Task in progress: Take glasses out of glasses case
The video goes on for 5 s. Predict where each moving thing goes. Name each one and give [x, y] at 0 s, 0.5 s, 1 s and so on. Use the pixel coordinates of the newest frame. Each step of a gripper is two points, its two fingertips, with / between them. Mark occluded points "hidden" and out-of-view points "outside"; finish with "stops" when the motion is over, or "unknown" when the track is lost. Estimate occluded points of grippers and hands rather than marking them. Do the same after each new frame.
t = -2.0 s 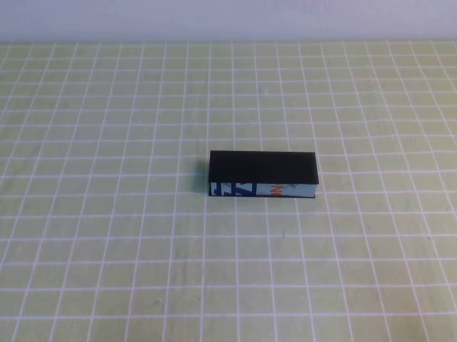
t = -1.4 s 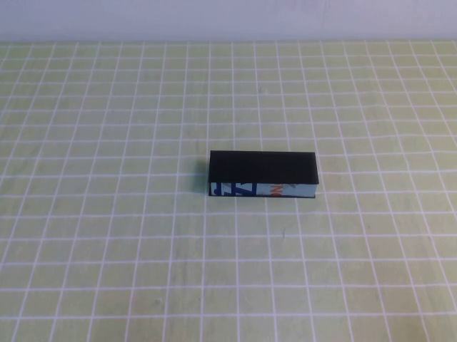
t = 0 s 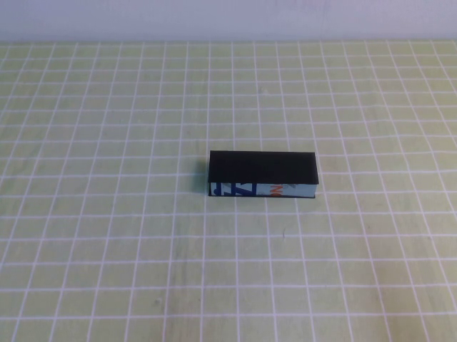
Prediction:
robot's left gripper: outside [1, 271]/[1, 271] [100, 188]/[100, 188] [173, 114]/[173, 114] [228, 116]/[228, 116] [243, 139]/[243, 139] [244, 152]/[244, 152] stops
robot's right gripper: outside outside outside [373, 244]/[373, 244] [297, 219]/[297, 219] [290, 225]/[290, 225] [285, 217]/[285, 217] [269, 211]/[273, 193] [263, 197]/[266, 176] [259, 194]/[262, 175] [262, 192]/[264, 174]

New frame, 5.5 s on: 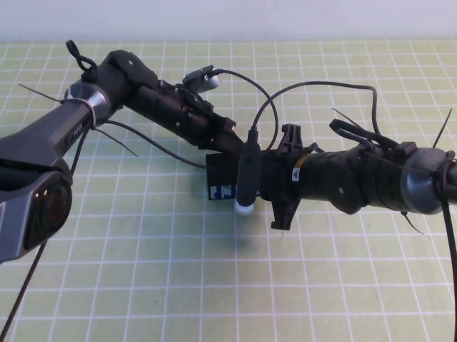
robot's left gripper: [244, 153]/[244, 153] [244, 150]/[244, 150] [219, 101]/[219, 101] [197, 114]/[197, 114] [210, 181]/[210, 181] [216, 180]/[216, 180] [219, 174]/[219, 174] [221, 171]/[221, 171] [228, 170]/[228, 170] stops
robot's right gripper: [257, 184]/[259, 171] [257, 176]/[257, 172] [256, 167]/[256, 165] stops

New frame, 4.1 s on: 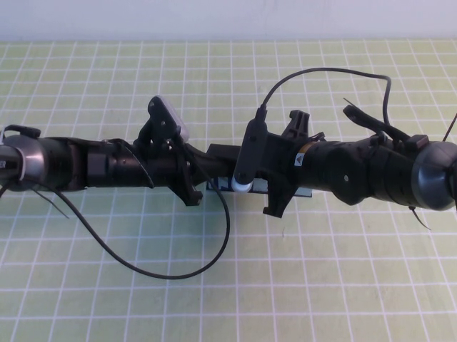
black glasses case with printed sides: [261, 170] [261, 170] [261, 170] [261, 169] [262, 159] [265, 156] [266, 157] stops
robot's right gripper: [256, 165]/[256, 163] [256, 164]/[257, 162] [256, 165]/[257, 161] [251, 153]/[257, 138] [258, 116]/[270, 104] [284, 120]/[297, 110] [288, 126]/[299, 119] [284, 116]/[285, 115] [282, 111]/[282, 111] [248, 136]/[248, 136] [265, 143]/[265, 143]

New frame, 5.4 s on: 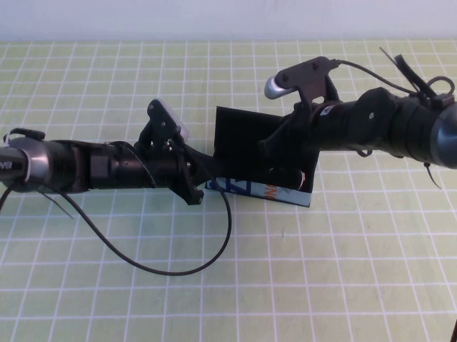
black glasses case with printed sides: [264, 157] [264, 154] [264, 156] [264, 155] [261, 167] [264, 155] stops
robot's right gripper: [275, 133]/[275, 133] [269, 137]/[269, 137] [269, 119]/[269, 119] [269, 122]/[269, 122] [267, 138]/[267, 138] [269, 133]/[269, 133] [262, 153]/[263, 151] [258, 172]/[261, 161] [256, 171]/[260, 160] [258, 178]/[263, 159] [256, 173]/[262, 154]

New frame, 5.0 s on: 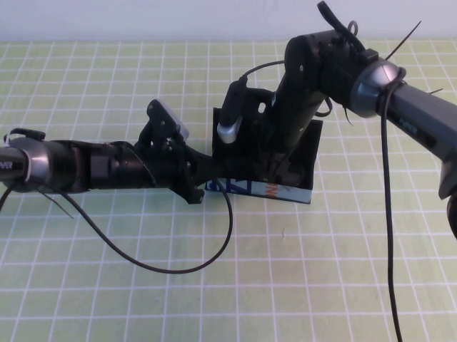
black-framed glasses: [264, 172] [265, 171] [266, 170] [268, 155] [270, 136] [293, 91] [384, 96] [409, 177] [390, 190] [379, 198] [380, 198]
robot's left gripper: [226, 168]/[226, 168] [226, 168]/[226, 168] [226, 168]/[226, 168] [226, 168]/[226, 168] [229, 169]/[229, 169] [217, 134]/[217, 134] [207, 110]/[207, 110] [203, 114]/[203, 114] [200, 120]/[200, 120] [199, 117]/[199, 117] [128, 29]/[128, 29]
robot's right gripper: [256, 173]/[262, 154] [256, 177]/[261, 157] [261, 171]/[265, 160] [261, 167]/[262, 163] [262, 138]/[263, 137] [275, 77]/[276, 76] [402, 92]/[403, 92] [395, 170]/[396, 171] [377, 189]/[378, 190] [374, 179]/[391, 182] [443, 174]/[443, 174]

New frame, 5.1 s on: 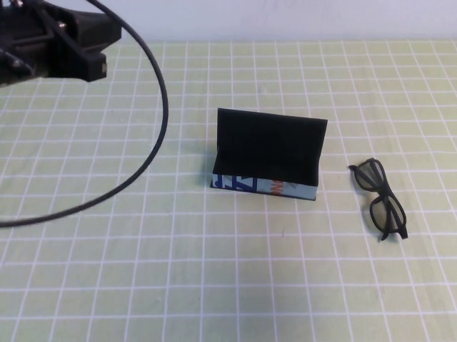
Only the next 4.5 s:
robot's left gripper: [116, 27]/[116, 27] [37, 137]/[37, 137] outside [8, 284]/[8, 284] [8, 284]/[8, 284] [8, 284]/[8, 284] [8, 284]/[8, 284] [8, 284]/[8, 284] outside outside

